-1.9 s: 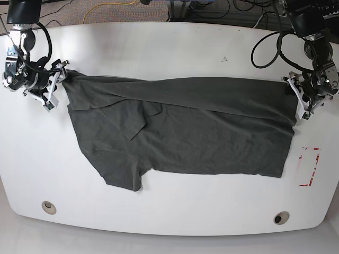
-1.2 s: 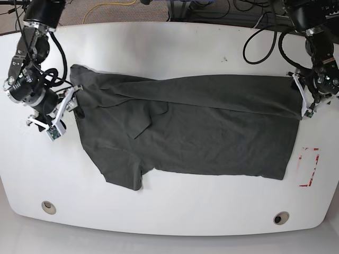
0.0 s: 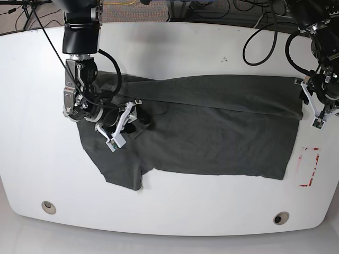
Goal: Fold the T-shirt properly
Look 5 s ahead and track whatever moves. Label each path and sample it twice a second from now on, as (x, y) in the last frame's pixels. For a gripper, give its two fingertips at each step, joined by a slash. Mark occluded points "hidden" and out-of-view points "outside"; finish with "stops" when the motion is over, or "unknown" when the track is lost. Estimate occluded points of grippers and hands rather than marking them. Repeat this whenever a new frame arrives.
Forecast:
robot's left gripper: (322, 112)/(306, 105) (321, 112)/(305, 105) (321, 112)/(305, 105) (321, 112)/(305, 105) (321, 112)/(305, 105) (320, 112)/(305, 105) (320, 112)/(305, 105) (319, 109)/(304, 102) (317, 110)/(302, 102) (310, 111)/(294, 105) (319, 115)/(302, 112)
robot's right gripper: (148, 124)/(135, 131) (158, 121)/(146, 130) (156, 117)/(143, 126) (147, 122)/(146, 123) (141, 131)/(140, 131) (135, 145)/(134, 146) (133, 155)/(132, 156) (134, 164)/(133, 164) (142, 157)/(120, 171) (100, 115)/(78, 121) (89, 86)/(68, 87)

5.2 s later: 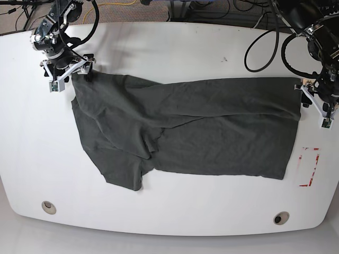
dark grey T-shirt: (182, 129) (179, 127) (177, 126) (175, 126) (175, 126) (174, 118) (173, 105) (173, 96) (172, 88) (169, 86) (169, 86)
robot's left gripper: (323, 111)/(307, 108) (326, 113)/(310, 111) (312, 104)/(297, 101) (297, 92)/(282, 88) (294, 88)/(280, 84) (288, 87)/(285, 86) (296, 70)/(293, 69) (302, 58)/(299, 57) (307, 50)/(304, 48) (311, 50)/(300, 44) (321, 71)/(308, 65)
robot's right gripper: (88, 82)/(69, 81) (82, 84)/(66, 83) (77, 85)/(73, 84) (77, 85)/(73, 84) (77, 84)/(73, 84) (74, 83)/(72, 83) (66, 69)/(65, 69) (65, 58)/(63, 58) (66, 49)/(64, 49) (73, 47)/(57, 52) (69, 54)/(47, 58)

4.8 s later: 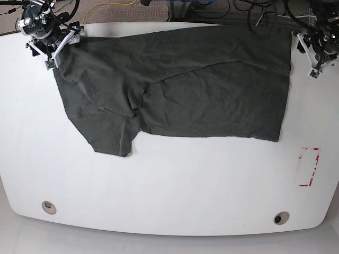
dark grey T-shirt: (169, 86) (169, 86) (169, 86) (169, 86) (169, 86) (169, 86) (169, 86) (169, 86) (169, 86) (174, 92) (184, 101)
robot's left gripper: (315, 60)/(303, 54) (326, 98)/(313, 93) (317, 127)/(303, 123) (309, 135)/(296, 132) (309, 137)/(297, 134) (307, 137)/(295, 134) (286, 135)/(274, 132) (283, 138)/(269, 136) (271, 138)/(265, 137) (270, 140)/(270, 140) (288, 152)/(287, 152)
robot's right gripper: (74, 49)/(53, 54) (66, 74)/(44, 78) (72, 117)/(52, 118) (80, 129)/(62, 128) (91, 125)/(72, 124) (90, 124)/(79, 123) (85, 123)/(84, 123) (85, 122)/(84, 122) (85, 122)/(84, 122) (91, 133)/(90, 133) (90, 143)/(89, 143)

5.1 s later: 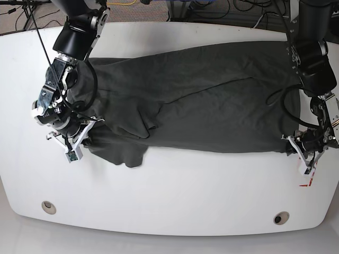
dark grey T-shirt: (185, 103) (189, 95) (191, 87) (193, 79) (195, 73) (194, 71) stops
robot's left gripper: (289, 152)/(288, 151) (301, 136)/(300, 136) (308, 115)/(307, 114) (307, 92)/(307, 91) (307, 84)/(305, 83) (314, 84)/(300, 78) (321, 101)/(306, 93) (322, 105)/(307, 97) stops
robot's right gripper: (89, 143)/(88, 143) (83, 133)/(82, 133) (85, 111)/(84, 112) (88, 96)/(87, 96) (88, 91)/(87, 91) (103, 85)/(79, 93) (109, 110)/(83, 116) (118, 109)/(95, 113) (112, 109)/(110, 109) (115, 117)/(115, 118) (128, 97)/(127, 97)

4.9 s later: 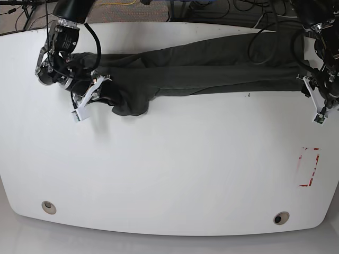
dark grey T-shirt: (195, 70) (195, 68) (195, 68) (195, 68) (195, 68) (195, 68) (195, 68) (193, 73) (189, 83) (187, 90) (187, 91)
robot's left gripper: (322, 104)/(307, 97) (322, 104)/(306, 96) (318, 102)/(303, 95) (317, 102)/(302, 94) (314, 90)/(299, 85) (304, 85)/(288, 80) (299, 88)/(283, 83) (289, 85)/(274, 81) (286, 100)/(271, 95) (294, 109)/(279, 105) (308, 99)/(295, 98)
robot's right gripper: (122, 103)/(121, 104) (147, 77)/(147, 77) (167, 59)/(163, 63) (155, 63)/(145, 71) (114, 68)/(104, 73) (94, 76)/(80, 80) (107, 78)/(92, 82) (109, 77)/(95, 80) (100, 95)/(87, 96) (97, 97)/(84, 99) (97, 97)/(84, 99)

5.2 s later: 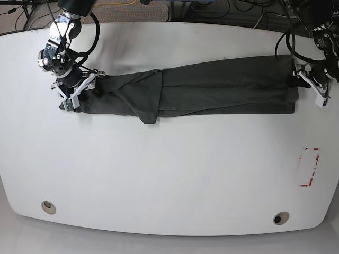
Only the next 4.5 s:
dark grey T-shirt: (188, 91) (188, 91) (189, 91) (174, 92) (164, 93) (158, 94) (157, 93) (158, 93) (160, 93) (163, 93)
robot's left gripper: (302, 89)/(290, 88) (287, 93)/(278, 92) (286, 94)/(284, 93) (246, 95)/(243, 93) (202, 101)/(200, 99) (190, 105)/(188, 102) (180, 116)/(167, 101) (210, 120)/(197, 105) (224, 104)/(215, 94) (227, 92)/(225, 90)
robot's right gripper: (97, 97)/(84, 99) (99, 97)/(86, 99) (99, 97)/(86, 99) (99, 97)/(86, 99) (101, 97)/(89, 99) (102, 97)/(89, 99) (102, 97)/(89, 99) (101, 96)/(88, 97) (105, 97)/(92, 98) (103, 102)/(89, 104)

